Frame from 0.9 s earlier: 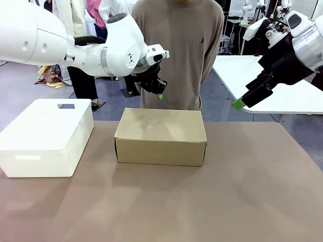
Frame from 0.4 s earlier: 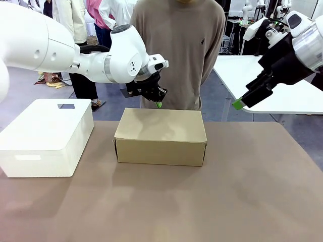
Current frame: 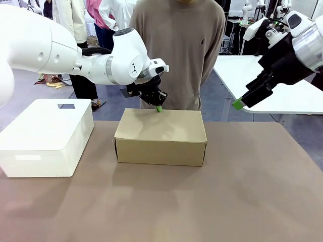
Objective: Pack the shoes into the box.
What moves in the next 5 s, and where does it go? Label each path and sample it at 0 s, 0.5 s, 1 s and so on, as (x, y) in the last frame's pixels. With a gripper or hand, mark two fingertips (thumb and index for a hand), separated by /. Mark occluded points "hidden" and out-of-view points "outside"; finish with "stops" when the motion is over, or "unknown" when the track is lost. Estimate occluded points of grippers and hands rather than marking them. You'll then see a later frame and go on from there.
brown cardboard shoe box: (160, 136) (160, 136) (160, 136) (160, 136) (160, 136) (160, 136) (160, 136) (160, 136) (160, 136) (162, 135) (171, 132)
hand on the left: outside outside outside outside outside outside outside outside (131, 114)/(130, 119) (125, 100)/(128, 104) (133, 101)/(132, 110)
hand on the right: outside outside outside outside outside outside outside outside (205, 117)/(207, 120) (210, 101)/(210, 107) (210, 100)/(215, 108)
robot's left gripper: (149, 119)/(148, 119) (149, 115)/(148, 115) (145, 103)/(145, 103) (146, 103)/(146, 103) (146, 103)/(146, 103) (142, 101)/(142, 101) (123, 99)/(123, 99) (115, 107)/(109, 103) (116, 115)/(104, 106) (112, 118)/(100, 108) (114, 117)/(103, 106)

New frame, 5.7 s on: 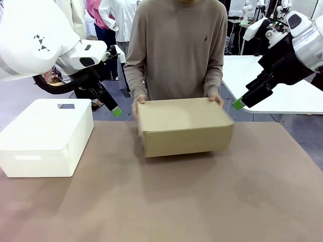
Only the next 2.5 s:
brown cardboard shoe box: (184, 127) (257, 92) (266, 84) (265, 87) stops
hand on the left: (143, 102)/(138, 118) (235, 85)/(242, 99) (254, 82)/(258, 91) (243, 91)/(245, 97) (233, 94)/(233, 98) (247, 85)/(250, 93)
hand on the right: (210, 100)/(222, 109) (245, 66)/(241, 72) (243, 64)/(242, 70) (243, 66)/(241, 73) outside (244, 66)/(242, 72)

